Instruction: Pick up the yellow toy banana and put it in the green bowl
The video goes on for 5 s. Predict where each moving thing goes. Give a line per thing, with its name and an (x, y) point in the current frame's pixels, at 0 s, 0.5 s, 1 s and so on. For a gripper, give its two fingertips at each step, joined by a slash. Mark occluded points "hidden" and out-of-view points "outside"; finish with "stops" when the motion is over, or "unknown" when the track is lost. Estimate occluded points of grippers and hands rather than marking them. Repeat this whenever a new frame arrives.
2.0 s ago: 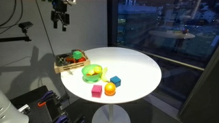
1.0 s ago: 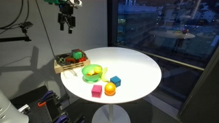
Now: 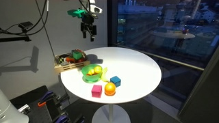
gripper: (91, 41)/(85, 38) (99, 47)/(92, 45) (104, 52)/(97, 49) (105, 53)/(98, 51) (105, 55)/(97, 52) (106, 61)/(98, 58) (106, 67)/(99, 64) (106, 71)/(98, 67) (107, 72)/(99, 69) (107, 74)/(100, 71) (106, 74)/(102, 73)

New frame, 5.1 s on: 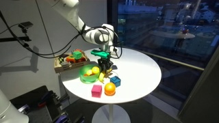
yellow toy banana: (103, 74) (104, 69) (105, 61) (102, 58) (96, 61) (91, 63) (89, 65) (89, 67) stops
gripper: (106, 73)/(102, 72) (107, 68)/(103, 67) (107, 61)/(103, 60) (104, 58)/(100, 57) (98, 61)/(94, 60) (93, 63)/(89, 62) (91, 63)/(87, 62) (92, 65)/(87, 64) (93, 66)/(87, 64) (96, 66)/(86, 63) (96, 64)/(88, 61)

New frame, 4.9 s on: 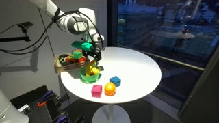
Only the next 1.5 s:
gripper: (97, 65)/(88, 62) (93, 63)/(85, 59) (88, 58)/(81, 55) (88, 53)/(81, 50)

